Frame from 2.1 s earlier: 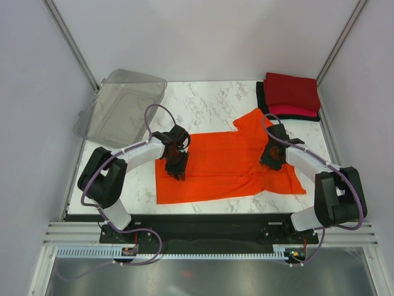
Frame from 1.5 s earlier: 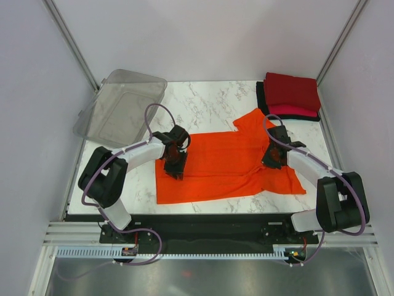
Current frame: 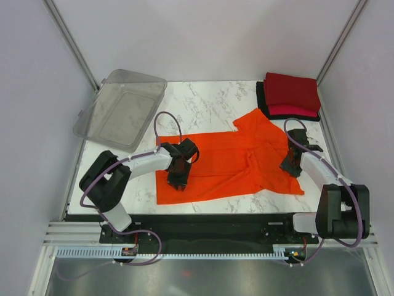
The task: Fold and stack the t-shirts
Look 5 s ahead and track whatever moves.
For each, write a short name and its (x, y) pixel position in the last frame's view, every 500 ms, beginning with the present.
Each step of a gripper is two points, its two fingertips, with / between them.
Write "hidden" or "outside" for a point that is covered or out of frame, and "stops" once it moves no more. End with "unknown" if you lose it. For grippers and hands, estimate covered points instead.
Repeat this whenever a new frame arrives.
robot's left gripper: (178, 188)/(183, 189) (174, 191)/(180, 192) (185, 168)/(194, 169) (183, 169)/(191, 170) (184, 169)/(192, 170) (193, 172)/(200, 172) (210, 161)/(217, 160) (234, 157)/(240, 157) (238, 159)/(246, 158) (244, 160)/(245, 160) (246, 162)/(246, 162)
robot's right gripper: (285, 171)/(290, 174) (293, 175)/(299, 179) (279, 153)/(286, 156) (256, 153)/(259, 154) (240, 161)/(242, 162) (256, 147)/(263, 149) (283, 146)/(290, 148) (266, 137)/(272, 137) (266, 141)/(270, 141) (267, 144)/(268, 144) (266, 143)/(266, 143)

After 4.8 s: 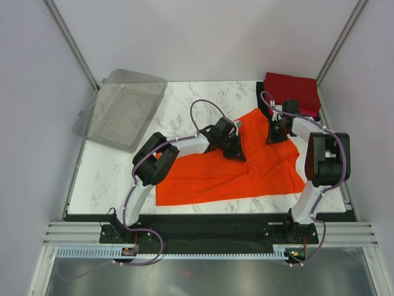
robot's left gripper: (245, 161)/(245, 161) (246, 161)/(246, 161) (243, 158)/(243, 158) (237, 159)/(241, 159) (226, 155)/(232, 156) (204, 184)/(209, 184) (193, 187)/(198, 187) (193, 186)/(198, 185) (190, 186)/(195, 186) stops
robot's right gripper: (266, 143)/(266, 143) (265, 141)/(265, 141) (264, 139)/(264, 139) (260, 141)/(264, 141) (283, 147)/(286, 149) (289, 169)/(290, 170) (295, 169)/(296, 170) (301, 170)/(301, 171) (292, 170)/(292, 170) (294, 177)/(294, 177) (295, 174)/(295, 174)

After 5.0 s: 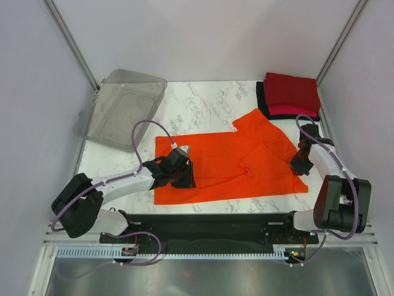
robot's left gripper: (189, 185)/(195, 185) (178, 181)/(184, 180) (175, 185)/(181, 184) (169, 132)/(178, 130) (165, 122)/(174, 123) (167, 130)/(175, 131) (170, 129)/(178, 130) (171, 128)/(180, 129) (167, 128)/(175, 129) (165, 131)/(174, 133) (164, 133)/(173, 135)
robot's right gripper: (295, 174)/(295, 174) (296, 181)/(296, 181) (305, 181)/(306, 181) (294, 128)/(300, 132) (261, 104)/(268, 105) (260, 104)/(267, 104) (256, 111)/(262, 110) (257, 112)/(259, 111) (253, 113)/(253, 113) (257, 115)/(257, 115) (258, 115)/(258, 115)

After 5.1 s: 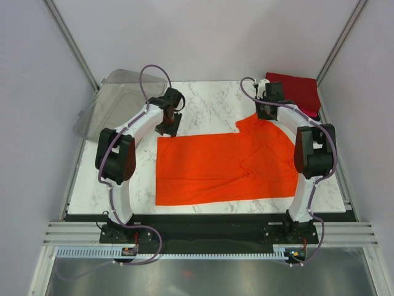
orange t-shirt: (231, 165) (231, 164) (231, 164) (231, 164) (231, 164) (231, 164) (232, 165) (232, 167) (233, 170) (233, 173) (233, 176)
robot's left gripper: (164, 134)/(172, 137) (164, 133)/(171, 136) (161, 132)/(168, 136) (160, 136)/(165, 140) (164, 136)/(164, 136) (163, 138)/(163, 138) (160, 141)/(160, 141) (164, 144)/(164, 144) (161, 151)/(161, 151) (160, 156)/(160, 156) (158, 167)/(158, 167)
robot's right gripper: (259, 115)/(259, 115) (259, 110)/(259, 110) (259, 113)/(259, 113) (259, 113)/(259, 113) (262, 116)/(262, 116) (271, 121)/(271, 121) (280, 121)/(280, 121) (290, 127)/(290, 127) (293, 142)/(293, 142) (297, 150)/(297, 150) (297, 159)/(297, 159)

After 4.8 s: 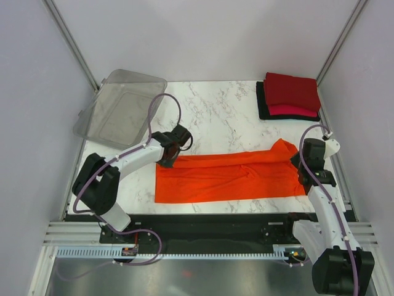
orange t-shirt: (233, 175) (233, 176) (233, 177) (233, 177) (233, 175) (233, 169) (231, 165) stops
robot's left gripper: (161, 164)/(161, 164) (153, 168)/(158, 170) (154, 161)/(162, 163) (153, 163)/(162, 163) (159, 161)/(166, 161) (162, 149)/(169, 149) (159, 143)/(166, 143) (156, 137)/(165, 137) (156, 156)/(166, 156) stops
robot's right gripper: (297, 157)/(297, 157) (297, 163)/(298, 164) (293, 150)/(296, 153) (277, 143)/(283, 146) (279, 148)/(279, 148) (288, 140)/(288, 140) (290, 141)/(290, 141) (291, 139)/(296, 142) (287, 154)/(293, 158) (282, 157)/(289, 162) (284, 158)/(287, 161)

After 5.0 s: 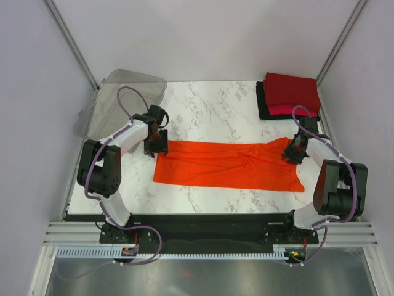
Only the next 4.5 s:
orange t-shirt: (231, 165) (231, 165) (231, 165) (231, 165) (231, 158) (231, 151) (230, 151) (229, 155) (229, 159) (228, 161)
robot's left gripper: (155, 156)/(165, 155) (154, 154)/(165, 153) (162, 153)/(162, 153) (163, 138)/(163, 138) (168, 122)/(168, 122) (166, 115)/(166, 115) (167, 117)/(167, 117) (166, 124)/(166, 124) (163, 129)/(163, 129) (160, 140)/(160, 140)
robot's right gripper: (283, 158)/(287, 161) (283, 160)/(286, 162) (286, 159)/(286, 159) (292, 147)/(292, 147) (288, 119)/(288, 119) (288, 103)/(288, 103) (287, 112)/(287, 112) (293, 126)/(293, 126) (298, 138)/(298, 138) (292, 161)/(292, 161)

